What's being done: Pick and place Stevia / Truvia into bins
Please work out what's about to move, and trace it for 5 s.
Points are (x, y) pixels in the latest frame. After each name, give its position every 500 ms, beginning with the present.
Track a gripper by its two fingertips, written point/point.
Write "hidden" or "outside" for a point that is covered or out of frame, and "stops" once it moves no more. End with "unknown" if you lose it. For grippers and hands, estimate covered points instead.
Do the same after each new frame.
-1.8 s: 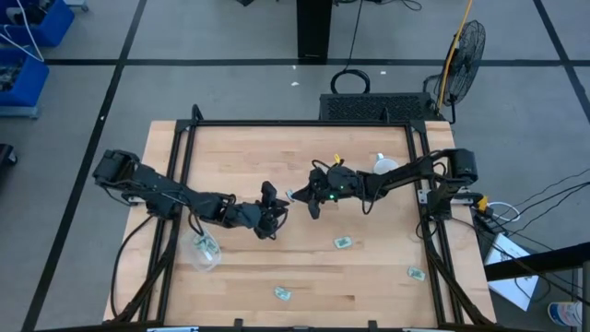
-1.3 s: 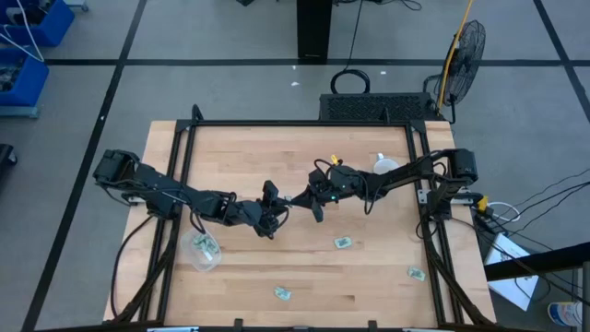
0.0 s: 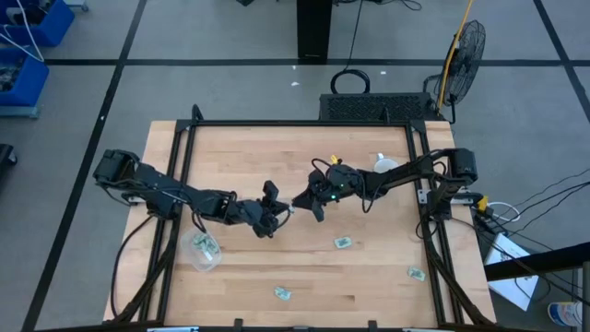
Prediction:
green sweetener packet: (289, 206) hidden hidden hidden hidden hidden hidden (204, 257) stops
green sweetener packet: (343, 243) (343, 243) (343, 243) (343, 243) (343, 243) hidden hidden hidden hidden (331, 223) (331, 222)
robot's left gripper: (289, 207)/(288, 207) (247, 215)/(247, 215) (198, 247)/(199, 247) (195, 245)/(199, 249) (203, 251)/(207, 256) (238, 223)/(240, 229) (253, 216)/(254, 223) (254, 216)/(254, 222) (255, 209)/(256, 215) stops
robot's right gripper: (292, 205)/(293, 202) (294, 205)/(295, 199) (296, 202)/(296, 197) (295, 201)/(296, 195) (297, 212)/(296, 204) (330, 229)/(331, 222) (345, 239)/(346, 231) (339, 234)/(339, 229) (321, 226)/(321, 226) (335, 235)/(335, 226) (337, 231)/(337, 222)

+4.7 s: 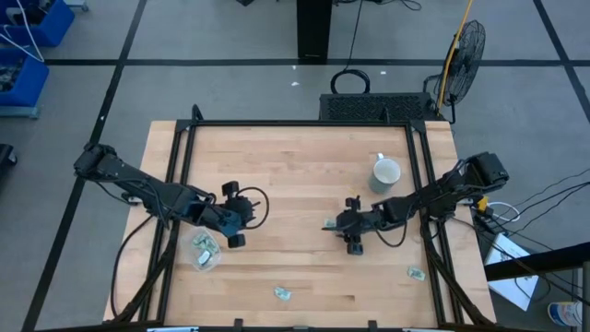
green sweetener packet: (331, 223) (331, 221) (331, 220) (323, 219) (315, 217) (307, 215) (306, 215) (306, 215) hidden hidden hidden
robot's left gripper: (255, 210)/(256, 217) (255, 210)/(256, 217) (255, 210)/(256, 217) (257, 201)/(258, 208) (288, 203)/(288, 210) (304, 210)/(304, 217) (304, 211)/(303, 217) (305, 213)/(304, 218) (299, 210)/(298, 210) (230, 225)/(230, 225) (197, 237)/(199, 238)
robot's right gripper: (337, 235)/(337, 225) (336, 231)/(337, 222) (338, 228)/(338, 223) (319, 221)/(319, 221) (308, 216)/(308, 215) (308, 217)/(308, 216) (309, 217)/(309, 216) (308, 217)/(308, 216) (308, 216)/(307, 210) (311, 214)/(311, 205) (311, 214)/(310, 205)

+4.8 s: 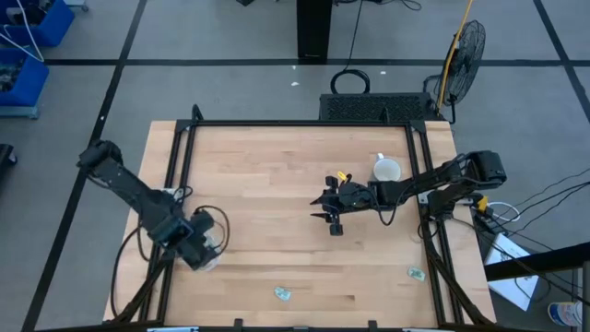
green sweetener packet: (416, 273) (416, 273) (416, 273) (416, 273) (416, 273) (416, 273) (416, 273) hidden (317, 206) (310, 195) (310, 197)
robot's left gripper: (200, 239)/(200, 239) (196, 233)/(200, 237) (233, 234)/(236, 239) (259, 236)/(259, 242) (261, 229)/(262, 236) (262, 229)/(261, 236) (264, 222)/(264, 228) (266, 214)/(266, 221) (272, 198)/(272, 205) (282, 185)/(283, 191) (303, 195)/(303, 202)
robot's right gripper: (311, 214)/(311, 205) (310, 213)/(310, 204) (309, 213)/(309, 204) (348, 244)/(348, 236) (411, 274)/(417, 267) (410, 276)/(416, 269) (410, 274)/(412, 271) (355, 266)/(355, 266) (313, 194)/(313, 194) (310, 196)/(310, 196) (310, 198)/(310, 198)

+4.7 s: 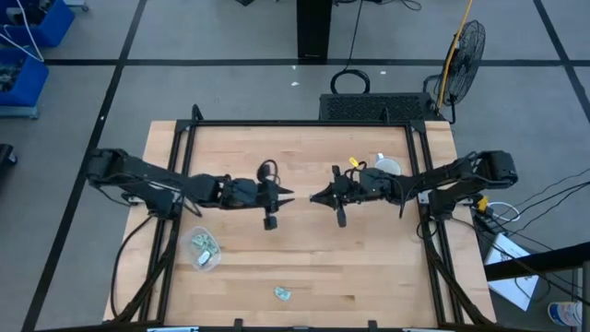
green sweetener packet: (310, 198) (310, 197) (309, 196) (309, 195) (309, 194) (309, 193) (308, 191) (298, 185) hidden hidden hidden
robot's left gripper: (292, 191)/(293, 198) (305, 195)/(306, 201) (306, 195)/(307, 202) (305, 192)/(307, 203) (307, 188)/(309, 200) (308, 187)/(310, 197) (309, 187)/(310, 191) (308, 187)/(308, 189) (250, 197)/(251, 198) (206, 247)/(207, 248) (212, 256)/(213, 258)
robot's right gripper: (310, 199)/(310, 199) (310, 198)/(310, 198) (309, 196)/(309, 196) (309, 196)/(309, 196) (309, 195)/(309, 195) (309, 193)/(309, 193) stops

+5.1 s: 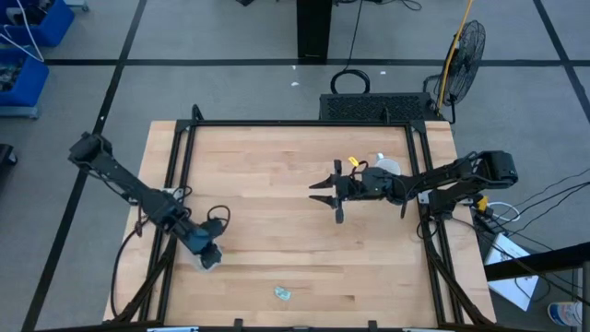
robot's left gripper: (218, 260)/(219, 261) (247, 247)/(247, 249) (276, 260)/(275, 263) (283, 274)/(281, 279) (279, 278)/(275, 288) (281, 284)/(276, 295) (281, 285)/(275, 295) (278, 293)/(277, 294) (267, 282)/(267, 282) (212, 243)/(212, 243) (200, 251)/(200, 251)
robot's right gripper: (309, 195)/(309, 188) (309, 191)/(309, 184) (309, 191)/(309, 184) (310, 201)/(311, 194) (311, 212)/(310, 205) stops

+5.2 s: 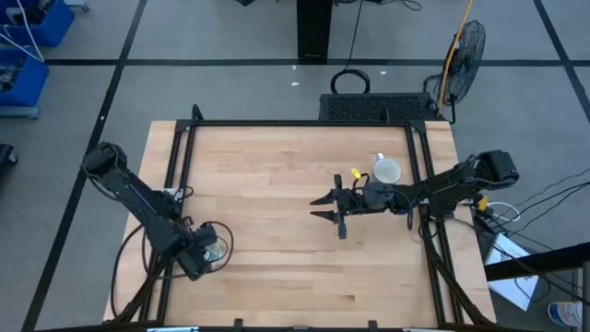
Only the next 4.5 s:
robot's left gripper: (201, 248)/(201, 248) (205, 242)/(207, 248) (235, 229)/(236, 238) (215, 184)/(217, 192) (226, 205)/(224, 213) (218, 189)/(217, 197) (229, 190)/(229, 197) (232, 197)/(231, 205) stops
robot's right gripper: (310, 212)/(310, 204) (310, 212)/(310, 204) (310, 212)/(310, 204) (310, 212)/(310, 204) (313, 207)/(314, 200) (341, 201)/(340, 194) (353, 203)/(353, 196) (352, 205)/(352, 199) (353, 205)/(353, 198) (358, 209)/(358, 203)

